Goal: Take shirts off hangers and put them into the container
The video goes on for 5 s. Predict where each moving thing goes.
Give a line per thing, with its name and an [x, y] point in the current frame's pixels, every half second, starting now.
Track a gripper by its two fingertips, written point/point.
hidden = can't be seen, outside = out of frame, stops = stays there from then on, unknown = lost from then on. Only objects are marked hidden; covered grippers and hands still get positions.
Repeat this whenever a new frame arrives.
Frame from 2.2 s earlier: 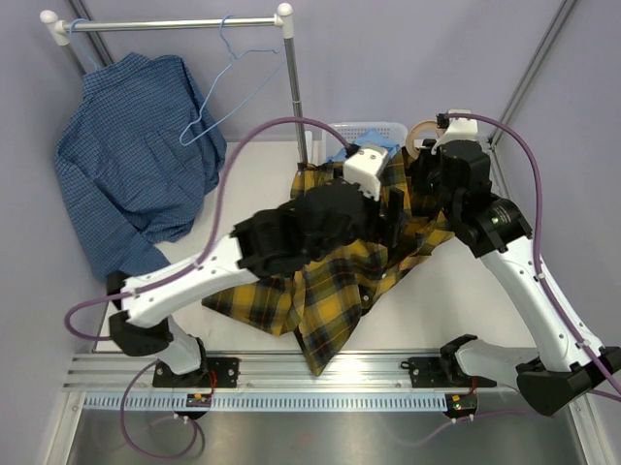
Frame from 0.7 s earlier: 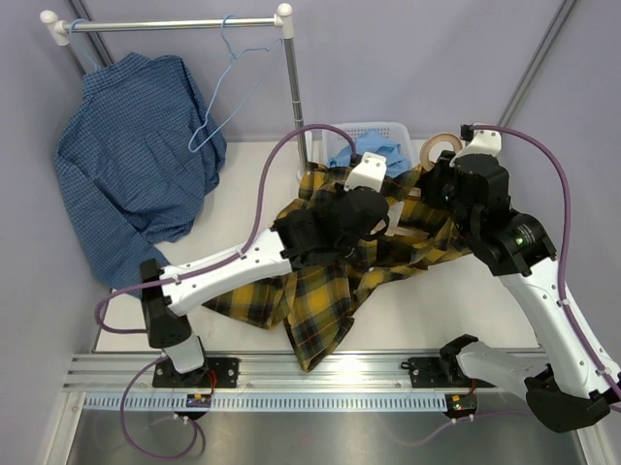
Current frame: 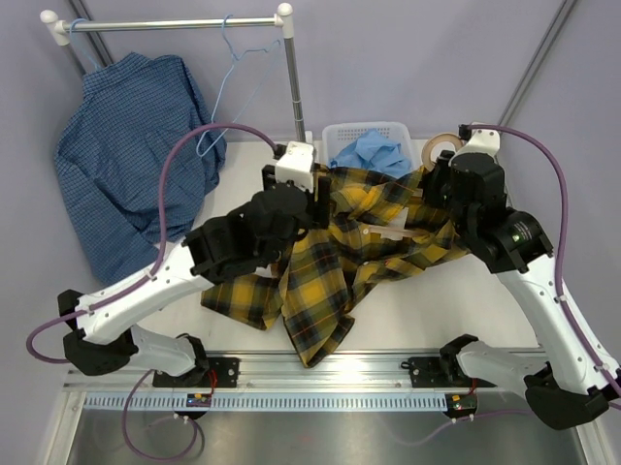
beige hanger: [432, 205] [424, 204] [426, 202] [426, 202] [425, 203] [424, 203] [420, 212] [421, 209] [422, 208] stops
robot's left gripper: [297, 189]/[327, 196] [362, 196]/[401, 216] [357, 199]/[391, 220] [348, 190]/[379, 204] [344, 189]/[344, 189] [333, 184]/[333, 184] [331, 190]/[337, 193] [342, 235]/[369, 244] [335, 233]/[358, 238] [345, 235]/[345, 235] [303, 212]/[303, 212]
robot's right gripper: [428, 178]/[434, 179] [421, 180]/[428, 181] [421, 175]/[427, 176] [417, 176]/[423, 178] [418, 178]/[424, 179] [416, 176]/[422, 177] [412, 185]/[419, 187] [415, 182]/[421, 183] [416, 181]/[422, 182] [417, 181]/[423, 182] [425, 188]/[431, 189]

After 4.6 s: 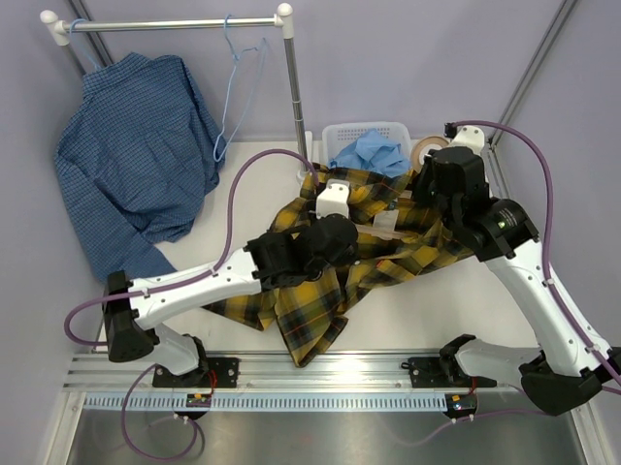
yellow plaid shirt: [341, 251] [325, 248] [319, 247] [310, 254] [315, 260] [328, 265] [337, 268] [337, 267] [338, 268] [340, 271] [342, 272]
beige hanger: [423, 207] [427, 206] [417, 206] [377, 229] [374, 230] [381, 232] [384, 231] [380, 225] [378, 233] [374, 243] [324, 237]
robot's left gripper: [344, 233]/[344, 233] [284, 206]/[284, 206] [275, 202]/[275, 202] [292, 194]/[292, 194] [326, 218]/[326, 218] [269, 213]/[303, 230] [288, 193]/[317, 223] [339, 225]/[354, 247] [345, 238]/[346, 239] [338, 253]/[338, 254] [288, 256]/[288, 256]
robot's right gripper: [418, 181]/[424, 182] [420, 184]/[426, 185] [407, 185]/[413, 183] [379, 204]/[383, 200] [374, 204]/[376, 198] [411, 199]/[416, 194] [392, 200]/[398, 197] [387, 195]/[393, 192] [386, 196]/[391, 193] [393, 211]/[423, 200] [433, 230]/[466, 229]

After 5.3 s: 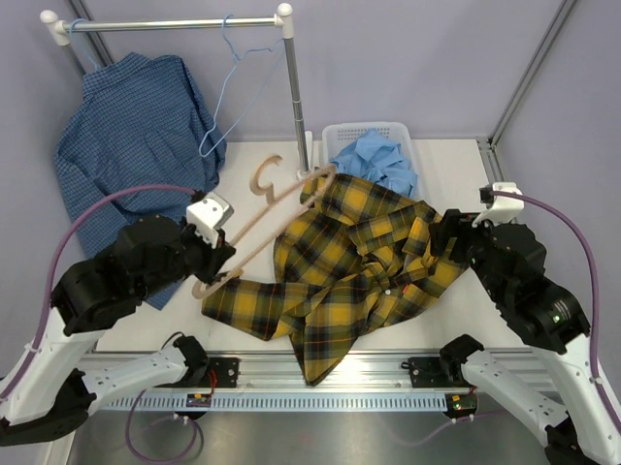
yellow plaid shirt: [343, 272] [343, 272] [343, 272] [343, 272] [343, 272] [341, 271] [339, 269] [336, 268] [338, 255] [395, 128] [389, 104]
beige hanger: [265, 223] [246, 151] [249, 104] [256, 86] stops
robot's left gripper: [234, 248]/[235, 248] [216, 175]/[217, 176] [233, 111]/[234, 111] [246, 108]/[247, 108] [245, 104]/[246, 104] [227, 115]/[260, 118] [172, 139]/[217, 146] [187, 171]/[227, 178] [186, 171]/[227, 178] [187, 168]/[227, 176] [191, 171]/[231, 179]
robot's right gripper: [431, 224]/[465, 224] [419, 223]/[451, 221] [415, 227]/[453, 224] [413, 230]/[451, 226] [411, 231]/[448, 227] [403, 235]/[440, 231] [388, 257]/[421, 264] [373, 273]/[393, 279] [373, 236]/[373, 236] [427, 40]/[427, 40] [408, 2]/[408, 2]

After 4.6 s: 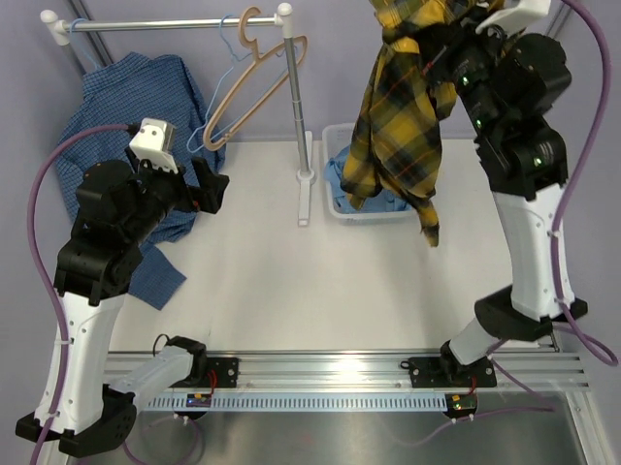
yellow plaid shirt: [404, 108] [387, 104] [382, 117] [378, 130] [372, 144] [362, 158] [372, 167] [379, 171] [380, 171] [380, 171] [370, 173]
white plastic basket: [371, 172] [371, 172] [371, 172] [371, 172] [370, 173] [369, 175] [377, 181] [382, 185] stops
robot's left gripper: [187, 168]/[228, 177] [192, 172]/[231, 180] [198, 178]/[236, 186] [201, 185]/[238, 192] [204, 186]/[241, 193] [206, 190]/[242, 197] stops
robot's right gripper: [422, 26]/[422, 26] outside outside [394, 85]/[394, 85] [374, 142]/[374, 142] [356, 179]/[356, 179] [364, 184]/[379, 189] [400, 124]/[428, 138] [440, 159]/[455, 182] [436, 163]/[436, 163] [392, 160]/[392, 160]

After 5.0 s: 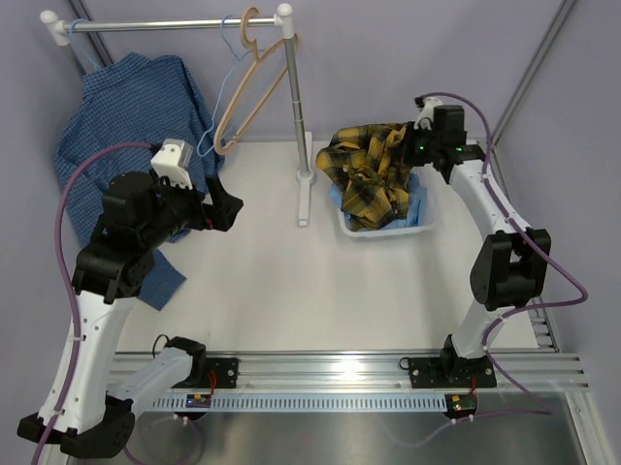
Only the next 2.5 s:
robot's left gripper: [206, 194]/[242, 201] [209, 198]/[244, 205] [206, 199]/[241, 206] [203, 199]/[239, 205] [149, 201]/[193, 200] [125, 226]/[171, 222]
robot's right gripper: [397, 156]/[397, 156] [381, 207]/[381, 207] [380, 192]/[399, 196] [396, 145]/[430, 149] [496, 138]/[546, 146] [517, 200]/[571, 205]

